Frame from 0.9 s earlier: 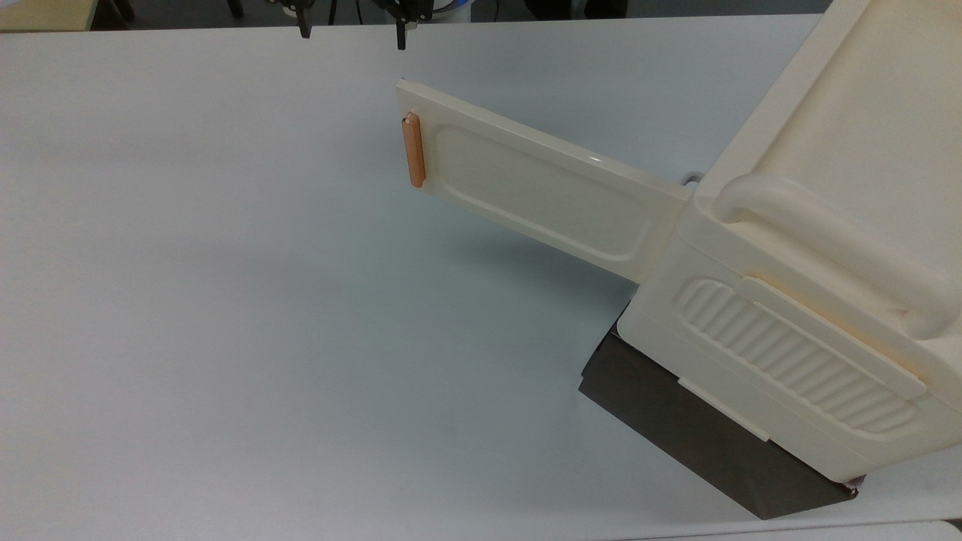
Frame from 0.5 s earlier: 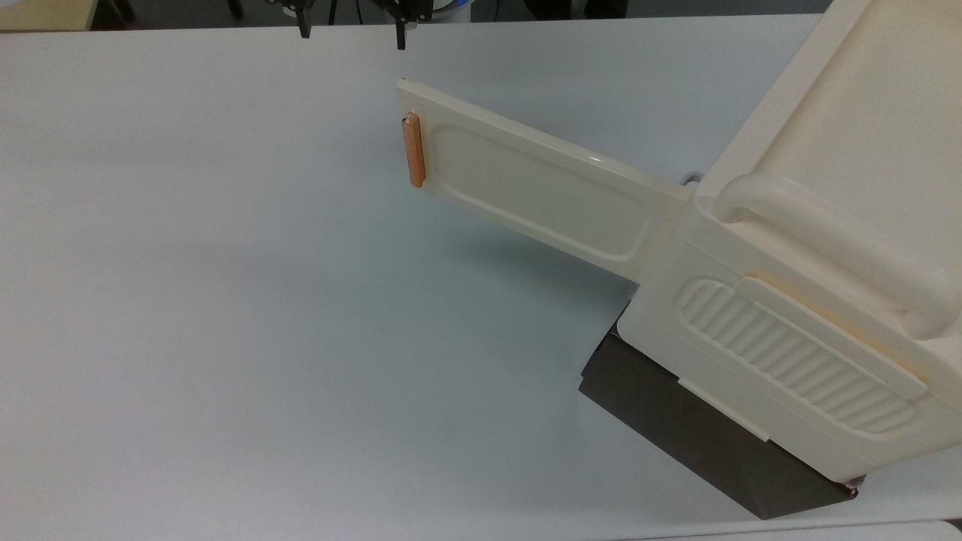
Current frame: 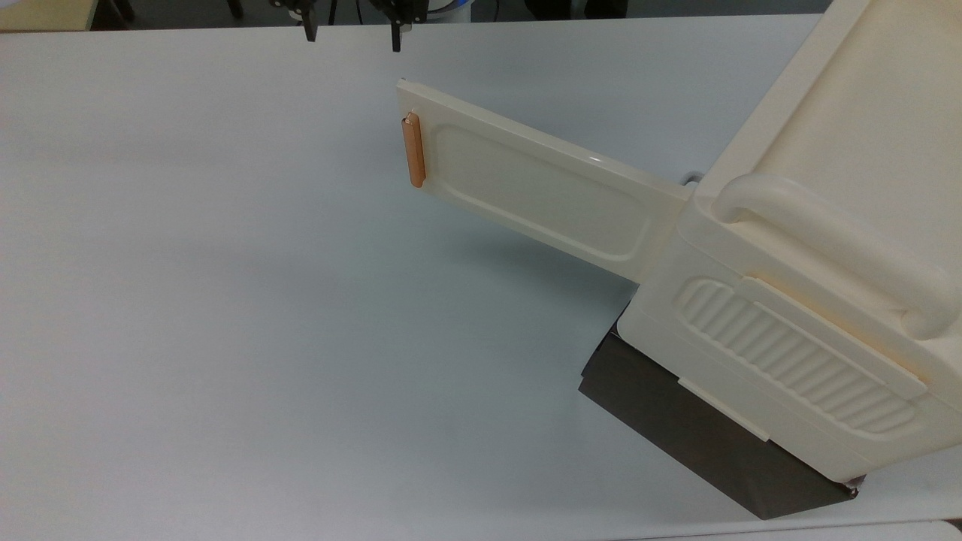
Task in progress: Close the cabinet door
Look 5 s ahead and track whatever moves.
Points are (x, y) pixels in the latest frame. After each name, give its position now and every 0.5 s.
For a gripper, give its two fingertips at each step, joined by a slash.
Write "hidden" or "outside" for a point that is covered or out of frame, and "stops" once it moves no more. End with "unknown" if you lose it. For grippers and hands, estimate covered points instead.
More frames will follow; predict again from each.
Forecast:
cream cabinet door with copper handle: (540, 182) (540, 182) (540, 182) (540, 182) (540, 181) (549, 172) (576, 151) (647, 132) (720, 137) (738, 140) (738, 140)
gripper: (319, 52)/(397, 61) (356, 64)/(363, 64) (374, 74)/(374, 74) (367, 74)/(368, 74) (396, 100)/(396, 100) (464, 134)/(465, 134) (528, 125)/(529, 125) (629, 74)/(630, 74) (704, 54)/(705, 54) (611, 83)/(612, 82) (430, 98)/(431, 98)

